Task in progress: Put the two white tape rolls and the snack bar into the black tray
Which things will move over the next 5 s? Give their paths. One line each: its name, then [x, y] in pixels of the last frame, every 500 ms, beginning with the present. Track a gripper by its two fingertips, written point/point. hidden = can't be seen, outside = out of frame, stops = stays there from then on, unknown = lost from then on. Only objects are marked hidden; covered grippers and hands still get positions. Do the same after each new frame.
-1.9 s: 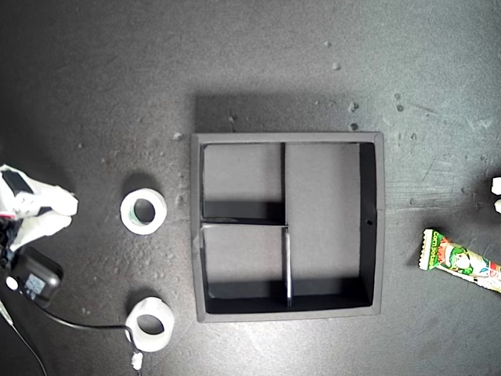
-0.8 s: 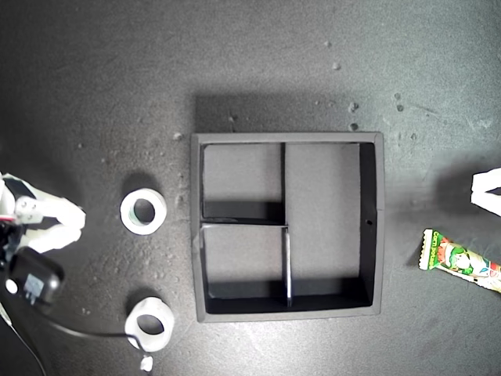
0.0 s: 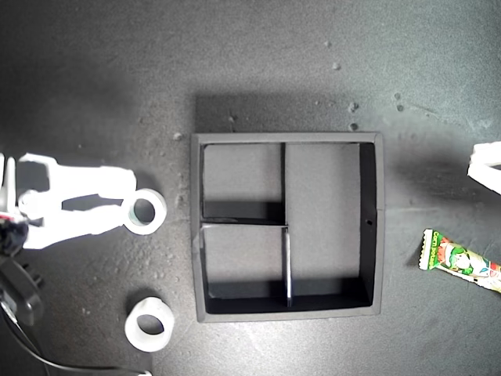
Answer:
small white tape roll: [143, 211] [143, 211] [143, 211] [143, 211] [143, 211] [148, 214] [150, 217] [143, 211] [130, 195] [130, 185] [185, 239]
robot's left gripper: [124, 210]/[130, 192] [138, 208]/[140, 167] [142, 239]/[166, 202] [124, 248]/[141, 213] [121, 250]/[137, 219] [132, 254]/[145, 227] [133, 254]/[146, 228] [131, 239]/[139, 221] [129, 212]/[130, 209] [113, 188]/[113, 185] [190, 261]/[192, 258]
robot's right gripper: [460, 166]/[460, 166] [460, 165]/[460, 165] [465, 155]/[471, 121] [467, 180]/[471, 144] [463, 178]/[466, 144] [462, 187]/[464, 156] [462, 190]/[462, 161] [462, 189]/[463, 161] outside [473, 309]/[464, 264] [478, 299]/[481, 255]

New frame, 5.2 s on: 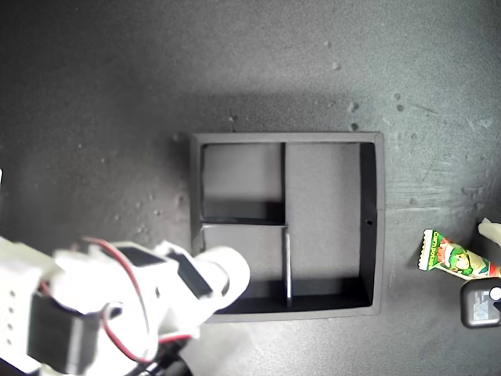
small white tape roll: [219, 277] [235, 272] [240, 263] [235, 258] stops
green and yellow snack bar: [473, 266] [470, 278] [474, 263] [482, 192] [484, 111] [477, 133] [471, 154] [448, 189] [435, 210] [411, 202] [372, 217]
black divided tray: [288, 226] [288, 226] [281, 231] [274, 237] stops
robot's left gripper: [207, 286]/[209, 284] [231, 293]/[233, 292] [206, 277]/[218, 261] [228, 279]/[246, 258] [171, 263]/[181, 241] [131, 252]/[138, 233] [77, 338]/[87, 321] outside/[155, 360] [119, 355]/[125, 336] [138, 362]/[144, 344] [138, 340]/[144, 322]
robot's right gripper: [477, 292]/[479, 253] [472, 287]/[472, 268] [481, 284]/[481, 281] [466, 214]/[467, 213] [483, 157]/[484, 156] [486, 184]/[487, 183] [457, 149]/[457, 147] [420, 185]/[419, 184] [403, 231]/[401, 230] [387, 222]/[385, 221] [345, 241]/[343, 240]

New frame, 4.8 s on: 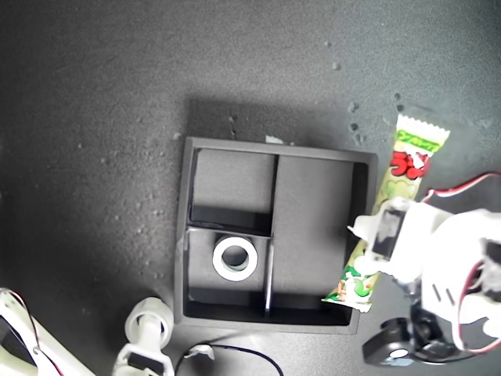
small white tape roll: [235, 258] [235, 258] [250, 263] [250, 265] [247, 266] [240, 261] stops
large white tape roll: [149, 324] [152, 323] [164, 337] [225, 243] [235, 185] hidden [232, 171] stops
green and yellow snack bar: [385, 213] [352, 222] [341, 214] [336, 214] [331, 214] [325, 213] stops
black divided tray: [274, 237] [274, 237] [287, 238] [290, 234] [289, 232] [284, 229] stops
robot's left gripper: [137, 351]/[143, 333] [147, 339]/[147, 337] [159, 353]/[161, 350] [236, 235]/[238, 233] [218, 208]/[219, 206] [213, 193]/[223, 171] [195, 179]/[206, 152] [45, 207]/[45, 206] [73, 207]/[74, 207] [79, 205]/[79, 204] [63, 202]/[63, 201]
robot's right gripper: [363, 235]/[361, 234] [329, 244]/[327, 243] [322, 233]/[321, 232] [341, 247]/[295, 230] [345, 252]/[295, 232] [337, 254]/[295, 234] [424, 171]/[420, 141] outside outside [481, 160]/[481, 159] [494, 170]/[494, 169]

